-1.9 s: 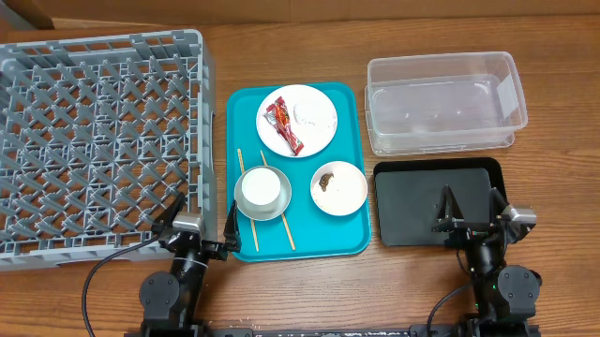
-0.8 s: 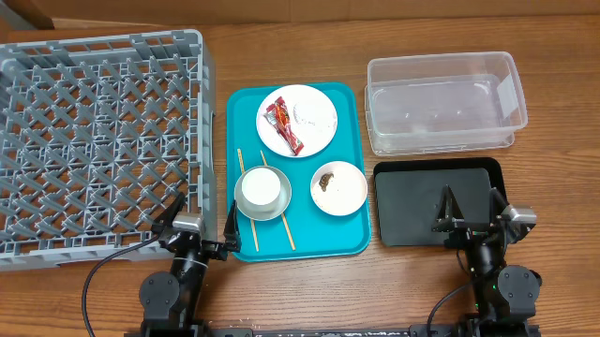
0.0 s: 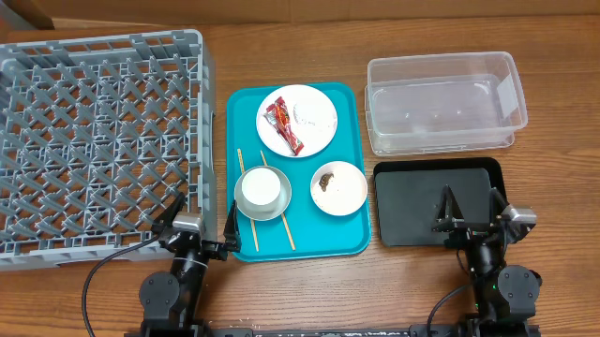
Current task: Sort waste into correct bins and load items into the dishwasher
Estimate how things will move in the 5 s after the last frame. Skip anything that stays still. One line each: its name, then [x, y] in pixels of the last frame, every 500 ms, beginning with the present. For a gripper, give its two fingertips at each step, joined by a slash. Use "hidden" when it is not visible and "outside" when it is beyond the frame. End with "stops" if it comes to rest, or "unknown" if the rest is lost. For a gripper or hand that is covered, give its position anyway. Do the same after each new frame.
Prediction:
small pink bowl: [338, 188] [338, 188] [338, 188] [338, 188] [338, 188] [338, 188] [338, 188] hidden [399, 170] [412, 182] [429, 177]
white rice: [339, 190] [339, 190] [339, 190] [339, 190] [339, 190] hidden hidden hidden [403, 175] [420, 190] [434, 199]
robot's left gripper: [186, 195]/[234, 202] [176, 201]/[226, 205] [175, 199]/[225, 200] [160, 217]/[209, 207] [149, 204]/[196, 188] [151, 202]/[198, 186] stops
robot's right gripper: [446, 187]/[491, 190] [455, 181]/[503, 187] [443, 157]/[493, 163] [382, 156]/[418, 149] [307, 177]/[336, 164] [302, 197]/[319, 192] [311, 199]/[315, 198] [315, 193]/[315, 193] [353, 163]/[353, 163] [403, 166]/[403, 166] [433, 168]/[433, 168]

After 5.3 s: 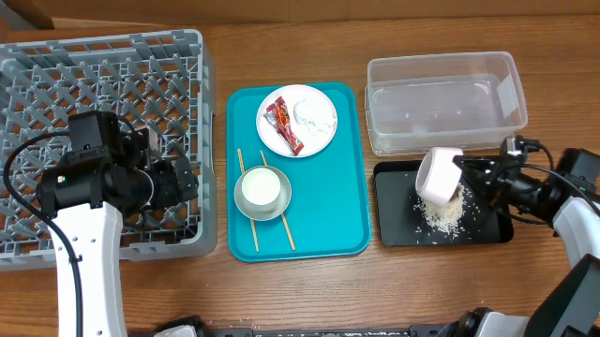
small pink bowl: [439, 174] [447, 173] [447, 173] [443, 170] [431, 169] [399, 171] [357, 174] [331, 185] stops
robot's right gripper: [453, 160]/[453, 160] [466, 158]/[465, 158] [465, 158]/[465, 158] [459, 156]/[459, 156] [440, 160]/[440, 160] [405, 150]/[405, 150] [326, 187]/[326, 187] [311, 202]/[318, 198] [281, 129]/[303, 116] [271, 125]/[291, 113] [283, 141]/[296, 134]

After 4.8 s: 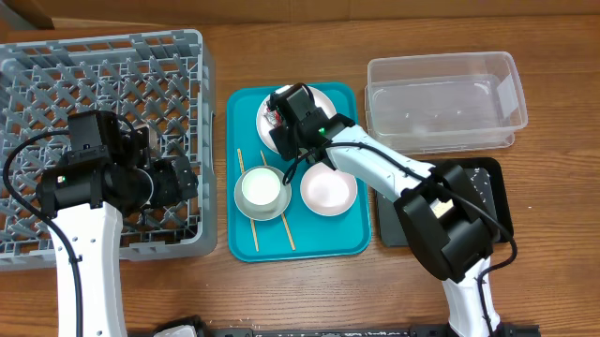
red wrapper: [283, 125] [283, 125] [290, 119] [419, 45] [409, 110] stops
crumpled white napkin: hidden hidden hidden [313, 115] [313, 115] [313, 115] [313, 115] [357, 86] [414, 76] [408, 124] hidden
robot's right gripper: [278, 138]/[296, 128] [287, 143]/[294, 139] [303, 136]/[303, 136] [416, 81]/[416, 81] [384, 71]/[402, 77] [308, 112]/[330, 105] [316, 126]/[322, 124] [340, 100]/[340, 100] [426, 102]/[435, 106] [418, 92]/[442, 98] [336, 144]/[358, 140]

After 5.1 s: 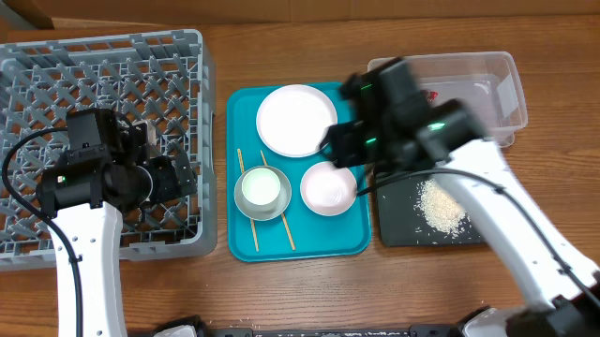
white cup: [261, 188] [265, 186] [272, 182] [298, 155] [336, 106] [324, 108] [312, 110] [307, 106] [267, 110] [197, 125] hidden
robot's left gripper: [149, 192]/[195, 177] [149, 192]/[195, 177] [149, 192]/[195, 177] [154, 188]/[199, 173] [252, 128]/[289, 142] [300, 119]/[318, 152] [305, 119]/[318, 152] [306, 123]/[316, 147] [277, 121]/[296, 135] [127, 176]/[156, 164] [116, 199]/[143, 184]
robot's right gripper: [321, 151]/[343, 146] [278, 181]/[294, 176] [285, 185]/[286, 185] [326, 135]/[326, 135] [346, 120]/[346, 120] [329, 122]/[329, 122] [328, 116]/[328, 116] [329, 116]/[329, 116] [353, 121]/[371, 127] [459, 135]/[482, 146] [473, 138]/[496, 150]

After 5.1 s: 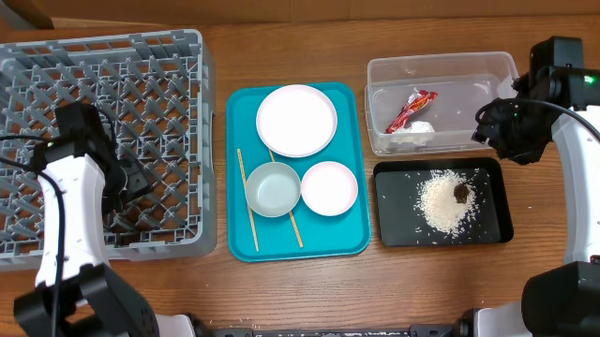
grey bowl: [273, 189] [273, 189] [273, 189] [273, 189] [250, 170] [212, 138] [174, 107] [155, 103] [143, 117] [140, 126] [139, 132]
robot's left gripper: [120, 203]/[146, 189] [112, 198]/[155, 173] [239, 160]/[281, 165] [284, 202]/[309, 212] [287, 205]/[287, 205] [240, 132]/[240, 132] [171, 102]/[171, 102] [160, 104]/[160, 104] [145, 129]/[151, 121] [153, 111]/[170, 111] [325, 168]/[345, 190]
robot's right gripper: [473, 139]/[496, 150] [473, 140]/[496, 151] [473, 140]/[496, 151] [473, 140]/[496, 151] [473, 140]/[496, 152] [473, 140]/[496, 152] [473, 141]/[496, 152] [473, 142]/[496, 154] [473, 143]/[496, 155] [484, 152]/[509, 164] [495, 151]/[524, 168]

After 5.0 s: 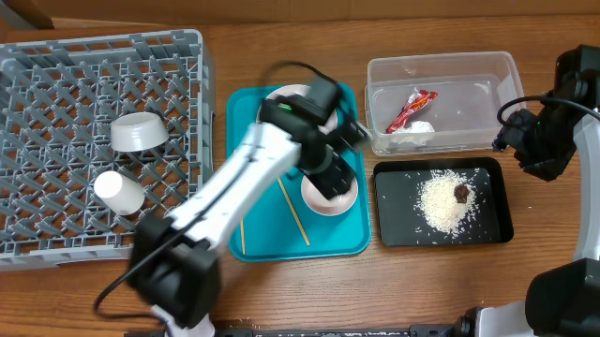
small pink bowl: [329, 188] [329, 188] [266, 68] [217, 66] [168, 63] [146, 74] [142, 91] hidden [142, 91] stops
wooden chopstick: [239, 202] [239, 202] [239, 202] [239, 202] [239, 202] [239, 202] [239, 202] [239, 202] [239, 202] [245, 201] [252, 198]
robot's left gripper: [325, 168]/[345, 190] [340, 212]/[340, 213] [275, 97]/[275, 97] [174, 49]/[174, 49] [157, 57]/[157, 57] [144, 66]/[144, 64] [108, 86]/[115, 67] [222, 154]/[268, 137] [238, 215]/[278, 198] [245, 213]/[268, 205] [255, 207]/[255, 207]

